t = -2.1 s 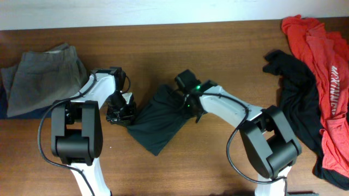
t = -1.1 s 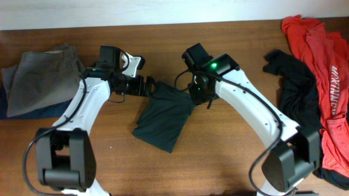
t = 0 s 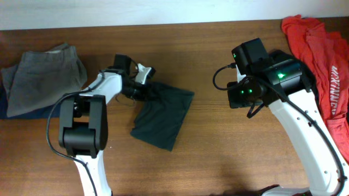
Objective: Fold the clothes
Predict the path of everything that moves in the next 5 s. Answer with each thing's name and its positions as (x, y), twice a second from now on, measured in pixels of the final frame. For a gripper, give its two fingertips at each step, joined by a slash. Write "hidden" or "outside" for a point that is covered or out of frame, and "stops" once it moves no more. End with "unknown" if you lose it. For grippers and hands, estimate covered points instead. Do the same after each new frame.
dark green folded garment: (163, 115) (104, 86) (66, 74) (51, 74) (47, 79) (45, 83) stops
robot's left gripper: (158, 95)/(159, 95) (104, 68)/(105, 69) (51, 53)/(53, 53) (31, 62)/(32, 61) outside/(29, 60) (49, 56)/(77, 53) (109, 83)/(134, 87) (85, 87)/(119, 95) (68, 120)/(106, 124) (75, 139)/(110, 142) (77, 148)/(111, 152)
robot's right gripper: (233, 98)/(247, 96) (233, 99)/(248, 97) (234, 100)/(248, 98) (234, 100)/(248, 98) (234, 100)/(248, 98) (217, 75)/(248, 73) (224, 73)/(254, 71) (261, 105)/(298, 106) (263, 138)/(296, 140) (263, 138)/(296, 141) (251, 134)/(281, 133)

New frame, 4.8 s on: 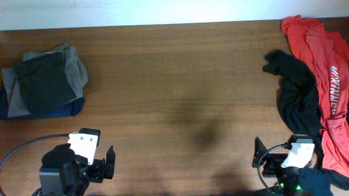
robot's left gripper: (76, 145)/(110, 149) (77, 148)/(111, 152) (77, 148)/(111, 152) (77, 148)/(111, 152) (77, 148)/(111, 152) (75, 145)/(109, 145) (76, 121)/(110, 120) (91, 124)/(121, 127) stops
robot's right gripper: (257, 138)/(288, 139) (247, 121)/(277, 118) (240, 121)/(269, 115) stops

